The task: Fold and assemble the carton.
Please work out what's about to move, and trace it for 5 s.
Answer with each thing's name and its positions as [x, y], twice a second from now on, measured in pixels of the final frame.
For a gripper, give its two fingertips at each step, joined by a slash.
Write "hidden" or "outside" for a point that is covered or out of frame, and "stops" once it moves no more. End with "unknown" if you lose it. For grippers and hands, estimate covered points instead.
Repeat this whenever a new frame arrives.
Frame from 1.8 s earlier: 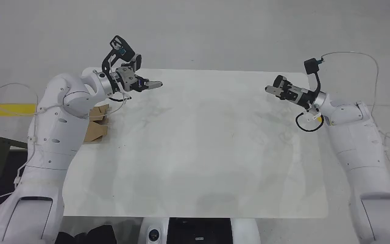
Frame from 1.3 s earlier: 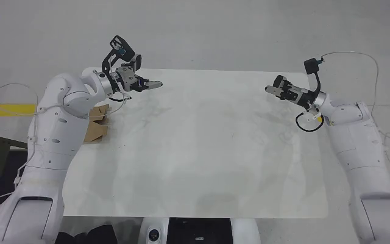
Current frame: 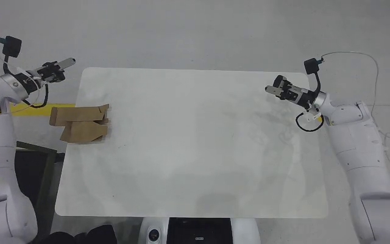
brown cardboard carton: [81, 123] [81, 123] [81, 123] [81, 123] [82, 123] [88, 102] [96, 78] [128, 62] [164, 60] [198, 79] [206, 93]
robot's left gripper: [61, 71]/[74, 59] [22, 95]/[46, 79] [27, 114]/[55, 103] [34, 117]/[63, 111] [51, 116]/[61, 114] [60, 109]/[60, 109] [63, 71]/[63, 71] [94, 45]/[94, 45] [140, 44]/[141, 44] [180, 67]/[180, 67] [192, 86]/[192, 86]

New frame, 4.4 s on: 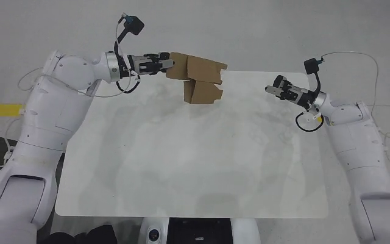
brown cardboard carton: [197, 76] [204, 90] [211, 105] [215, 111] [214, 105] [214, 104] [216, 108] [218, 107] [221, 102] [220, 91] [214, 84]
robot's left gripper: [175, 62]/[175, 63] [192, 83]/[192, 83] [194, 97]/[194, 97] [194, 97]/[194, 97] [190, 87]/[190, 87] [190, 87]/[190, 87] [191, 90]/[191, 90] [190, 89]/[191, 89] [181, 76]/[183, 77] [168, 73]/[175, 69] [184, 91]/[194, 88]
robot's right gripper: [266, 89]/[272, 80] [265, 90]/[270, 82] [254, 100]/[250, 96] [253, 101]/[249, 96] [253, 101]/[249, 96] [249, 104]/[245, 98] [243, 114]/[237, 104] [238, 107]/[235, 105] [241, 100]/[241, 100] [245, 88]/[245, 88] [232, 83]/[232, 83]

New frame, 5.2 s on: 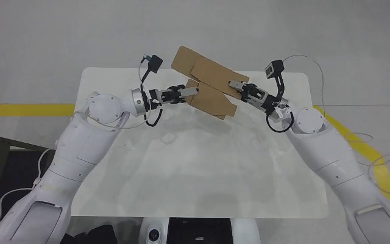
brown cardboard carton: [210, 82] [210, 80] [209, 77] [209, 98] [208, 119] [211, 125] [212, 129] [213, 136] [212, 133] [215, 119] [215, 100]
robot's left gripper: [187, 93]/[197, 90] [193, 93]/[201, 88] [198, 90]/[198, 90] [193, 107]/[193, 107] [191, 127]/[191, 127] [192, 128]/[192, 128] [196, 132]/[196, 132] [196, 140]/[196, 140] [196, 138]/[196, 138] [189, 114]/[193, 114] [182, 106]/[188, 95]
robot's right gripper: [228, 82]/[228, 82] [228, 81]/[228, 81] [234, 75]/[231, 81] [255, 93]/[247, 92] [238, 110]/[232, 102] [238, 109]/[232, 101] [234, 114]/[231, 105] [224, 124]/[222, 112] [211, 126]/[211, 125] [217, 113]/[217, 113] [220, 89]/[220, 89]

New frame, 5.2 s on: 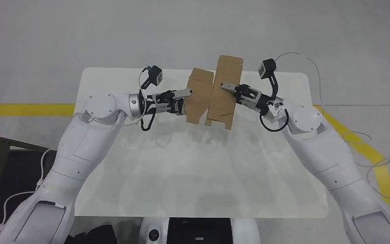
brown cardboard carton: [214, 93] [216, 90] [216, 91] [213, 97] [209, 116] [206, 129] [204, 138] [202, 140] [201, 140] [206, 129] [206, 114]
robot's left gripper: [186, 107]/[191, 91] [195, 107]/[199, 88] [201, 99]/[201, 97] [195, 100]/[195, 99] [190, 118]/[190, 118] [187, 131]/[187, 131] [188, 135]/[188, 135] [187, 136]/[188, 136] [187, 136]/[187, 136] [181, 123]/[182, 118] [179, 109]/[183, 96]
robot's right gripper: [221, 84]/[221, 84] [222, 81]/[222, 82] [223, 82]/[223, 83] [238, 82]/[231, 96] [248, 106]/[238, 109] [241, 118]/[230, 117] [234, 127]/[223, 126] [227, 136]/[222, 133] [221, 137]/[220, 137] [226, 130]/[226, 130] [227, 114]/[227, 114]

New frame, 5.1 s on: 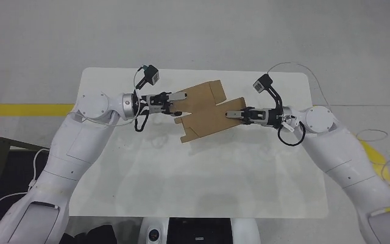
brown cardboard carton: [205, 111] [206, 111] [206, 111] [204, 110] [204, 109] [204, 109] [204, 109] [202, 108] [193, 110] [198, 121] [201, 124]
robot's left gripper: [182, 108]/[185, 95] [181, 102]/[181, 84] [181, 100]/[177, 79] [182, 98]/[179, 77] [181, 99]/[182, 79] [184, 96]/[186, 89] [186, 99]/[187, 97] [187, 99]/[187, 99] [183, 99]/[183, 99] [189, 113]/[189, 113] [192, 116]/[193, 116]
robot's right gripper: [225, 114]/[225, 114] [223, 115]/[223, 115] [223, 116]/[223, 116] [222, 115]/[222, 115] [221, 114]/[221, 114] [221, 114]/[221, 114] [221, 114]/[221, 114] [224, 112]/[224, 113] [248, 104]/[245, 106] [225, 117]/[219, 116] [220, 118]/[213, 118]

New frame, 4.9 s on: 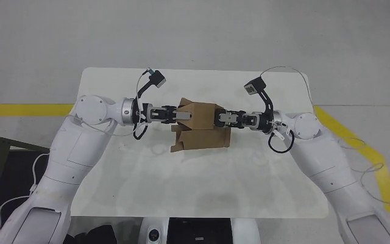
brown cardboard carton: [200, 125] [203, 122] [205, 121] [206, 119] [206, 120] [206, 119] [206, 115] [203, 117] [204, 117] [203, 120] [195, 128]
robot's left gripper: [192, 116]/[192, 116] [192, 112]/[192, 112] [193, 115]/[193, 115] [194, 116]/[194, 116] [193, 116]/[194, 116] [188, 110]/[185, 104] [191, 108]/[184, 97] [196, 107]/[193, 98] [193, 106]/[190, 97] [180, 105]/[175, 93] [181, 103]/[176, 91]
robot's right gripper: [221, 118]/[214, 117] [220, 114]/[211, 115] [216, 111]/[209, 112] [208, 112]/[205, 113] [206, 115]/[206, 115] [203, 113]/[203, 113] [203, 108]/[203, 108] [198, 110]/[198, 110] [200, 110]/[200, 110] [201, 112]/[201, 112] [191, 123]/[191, 123]

